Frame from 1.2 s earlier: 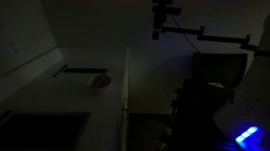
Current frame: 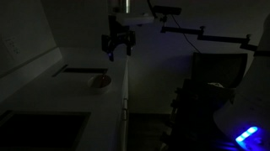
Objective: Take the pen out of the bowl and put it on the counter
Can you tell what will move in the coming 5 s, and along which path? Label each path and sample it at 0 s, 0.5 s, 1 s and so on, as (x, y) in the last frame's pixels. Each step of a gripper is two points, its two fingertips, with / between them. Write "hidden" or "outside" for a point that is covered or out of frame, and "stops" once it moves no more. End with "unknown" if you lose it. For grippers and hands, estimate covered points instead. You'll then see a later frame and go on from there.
red pen: (103, 79) (103, 79) (103, 79) (103, 79) (103, 79) (101, 76) (98, 71) (92, 68) (77, 77) (75, 87) (75, 96)
gripper: (128, 55)/(113, 60) (111, 70)/(94, 72) (107, 76)/(97, 78) (106, 79)/(99, 80) (107, 80)/(100, 82) (105, 81)/(102, 82) (101, 76)/(99, 76) (94, 67)/(91, 67) (78, 78)/(75, 79) (77, 87)/(74, 88) (78, 87)/(66, 89)

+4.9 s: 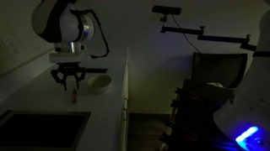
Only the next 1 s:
gripper: (78, 88)/(67, 89) (79, 78)/(58, 80) (86, 73)/(66, 76)

